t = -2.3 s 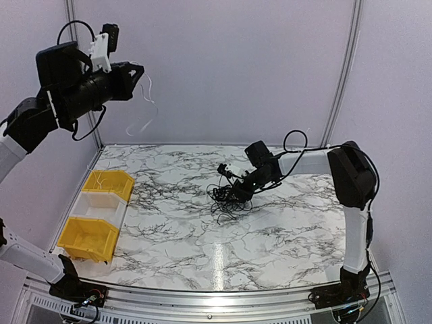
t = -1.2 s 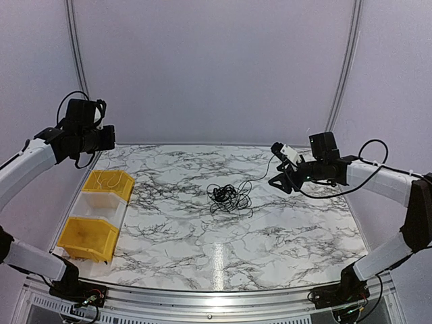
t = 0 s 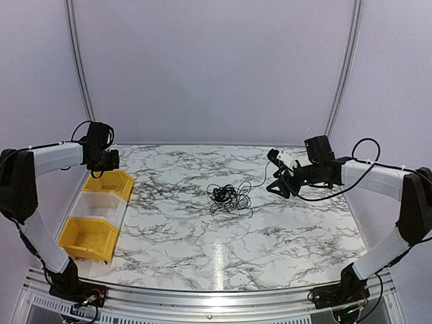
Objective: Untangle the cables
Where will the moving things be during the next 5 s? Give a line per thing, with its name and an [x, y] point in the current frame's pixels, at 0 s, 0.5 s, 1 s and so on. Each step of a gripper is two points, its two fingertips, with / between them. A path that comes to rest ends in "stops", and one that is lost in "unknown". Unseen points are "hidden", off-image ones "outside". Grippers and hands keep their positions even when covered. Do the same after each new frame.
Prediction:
short thin black cable: [250, 186] [249, 187] [249, 187] [249, 187] [249, 187] [249, 187] [249, 187] [239, 176] [192, 139] [169, 124] [157, 121]
long thin black cable: [230, 200] [230, 200] [230, 200] [230, 200] [230, 200] [230, 200] [230, 200] [228, 200] [212, 199] [207, 197] [207, 197]
tangled black cable bundle: [227, 198] [227, 198] [227, 198] [227, 198] [227, 198] [227, 198] [227, 198] [226, 198] [217, 198] stops
robot's left gripper: [111, 163]/[111, 163] [101, 176]/[101, 176] [95, 178]/[105, 177] [102, 160]/[115, 159] [203, 176]/[215, 187] [247, 178]/[257, 189] [261, 189]/[262, 190] [246, 178]/[246, 178] [192, 88]/[192, 88] [150, 73]/[151, 73] [135, 66]/[135, 66]
robot's right gripper: [267, 189]/[274, 176] [267, 193]/[273, 181] [267, 194]/[273, 181] [267, 194]/[273, 182] [266, 195]/[272, 182] [266, 194]/[272, 182] [266, 194]/[272, 182] [265, 194]/[271, 182] [265, 194]/[271, 182] [254, 194]/[260, 180] [205, 190]/[211, 174]

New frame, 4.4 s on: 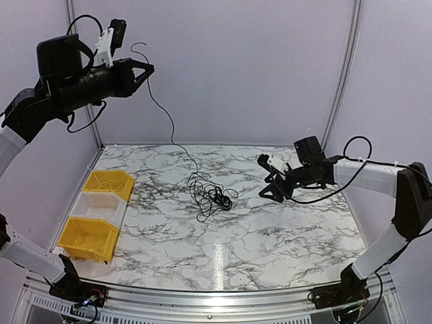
short thin black cable: [171, 125] [159, 122] [100, 88] [72, 90] [106, 128] [104, 152] [101, 166] [103, 177] [100, 185] [110, 182] [118, 188]
long thin black cable: [207, 196] [207, 197] [205, 197] [210, 195] [215, 196] stops
robot's left gripper: [152, 68]/[152, 68] [136, 68]/[137, 68] [105, 33]/[105, 33] [83, 59]/[83, 59] [109, 103]/[109, 103] [106, 121]/[106, 121] [102, 136]/[102, 136] [107, 160]/[107, 160] [106, 175]/[109, 174] [94, 162]/[103, 158] [125, 184]/[137, 184]
robot's right gripper: [259, 195]/[265, 181] [211, 193]/[216, 176] [208, 194]/[209, 194] [222, 192]/[227, 183] [255, 186]/[262, 172] [266, 185]/[274, 173] [265, 189]/[272, 176] [265, 191]/[271, 178] [264, 193]/[271, 181] [265, 195]/[271, 183] [263, 200]/[268, 188]

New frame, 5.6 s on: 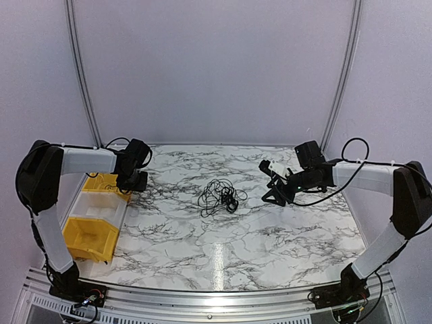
short thin black cable: [120, 188] [120, 188] [120, 188] [114, 175] [97, 155] [81, 158] [88, 200] [89, 209] [93, 205] [101, 205] [105, 205]
robot's left gripper: [131, 186]/[140, 187] [135, 185]/[136, 185] [133, 188]/[138, 189] [133, 176]/[133, 176] [104, 125]/[104, 125] [89, 132]/[89, 132] [100, 179]/[100, 179] [105, 193]/[105, 193] [114, 187]/[114, 187] [111, 192]/[111, 192] [104, 200]/[111, 197]
robot's right gripper: [263, 199]/[268, 187] [262, 200]/[267, 188] [261, 202]/[266, 189] [261, 203]/[265, 191] [256, 211]/[260, 198] [256, 212]/[260, 199] [254, 215]/[258, 202] [254, 215]/[258, 202] stops

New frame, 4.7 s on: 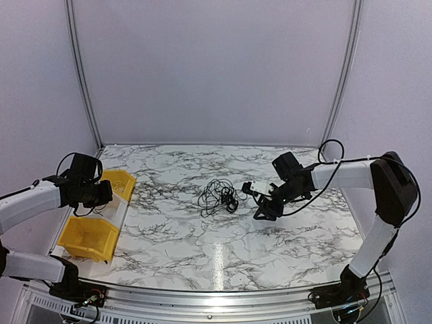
long thin black cable: [215, 196] [215, 196] [215, 196] [215, 196] [214, 195] [213, 180] [218, 163] [231, 132] [230, 123] [225, 130] [229, 133]
robot's left gripper: [109, 195]/[109, 195] [96, 182]/[105, 178] [130, 181]/[141, 180] [151, 196]/[164, 197] [161, 196]/[173, 198] [165, 190]/[178, 193] [207, 168]/[220, 172] [225, 195]/[230, 197] [216, 187]/[226, 191] [196, 190]/[208, 196] [180, 208]/[193, 214]
robot's right gripper: [255, 218]/[258, 205] [254, 215]/[257, 201] [230, 179]/[235, 168] [214, 188]/[217, 179] [215, 181]/[216, 177] [215, 156]/[215, 156] [220, 135]/[220, 135] [254, 59]/[254, 59] [258, 94]/[258, 94] [268, 97]/[268, 97] [277, 85]/[277, 85]

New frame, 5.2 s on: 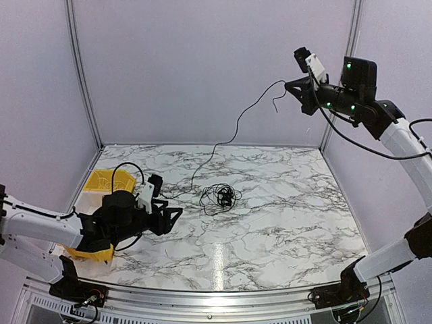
long thin black cable: [229, 139] [261, 143] [257, 174] [249, 177] [247, 176] [242, 174] [172, 162] [111, 195] [94, 213] [86, 227] [88, 237]
robot's left gripper: [168, 204]/[182, 211] [111, 163]/[131, 169] [163, 178]/[182, 190] [201, 184]/[216, 194] [234, 192]/[243, 198] [238, 196]/[238, 196] [177, 155]/[177, 155] [102, 177]/[102, 177] [81, 198]/[81, 198] [75, 220]/[75, 220] [80, 228]/[80, 228]
robot's right gripper: [287, 86]/[287, 86] [288, 125]/[288, 125] [278, 127]/[278, 127] [268, 129]/[268, 129] [264, 130]/[264, 130] [265, 131]/[265, 131] [265, 180]/[268, 171] [263, 188]/[266, 179] [263, 189]/[266, 180] stops

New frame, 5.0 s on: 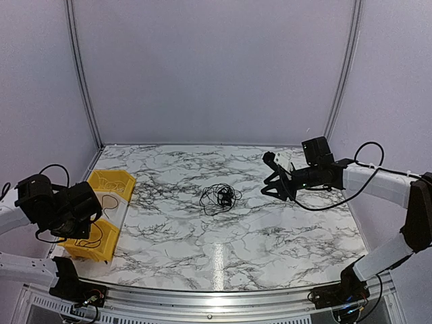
tangled black cable bundle: [221, 198] [221, 198] [221, 198] [221, 198] [221, 198] [221, 198] [221, 198] [221, 198] [222, 198] [228, 201] [233, 203]
robot's left gripper: [80, 228]/[80, 228] [81, 230]/[86, 231] [78, 231]/[92, 233] [81, 207]/[98, 206] [92, 224]/[92, 224] [86, 220]/[99, 221] [105, 186]/[122, 187] [129, 189]/[146, 191] [141, 187]/[158, 189] [172, 179]/[188, 183] [195, 174]/[209, 181]
robot's right gripper: [262, 191]/[265, 182] [262, 191]/[265, 183] [262, 192]/[265, 183] [262, 193]/[265, 184] [262, 193]/[265, 184] [256, 193]/[259, 186] [235, 180]/[238, 174] [230, 190]/[233, 185] [230, 186]/[230, 186] [228, 154]/[228, 154] [224, 164]/[224, 164]

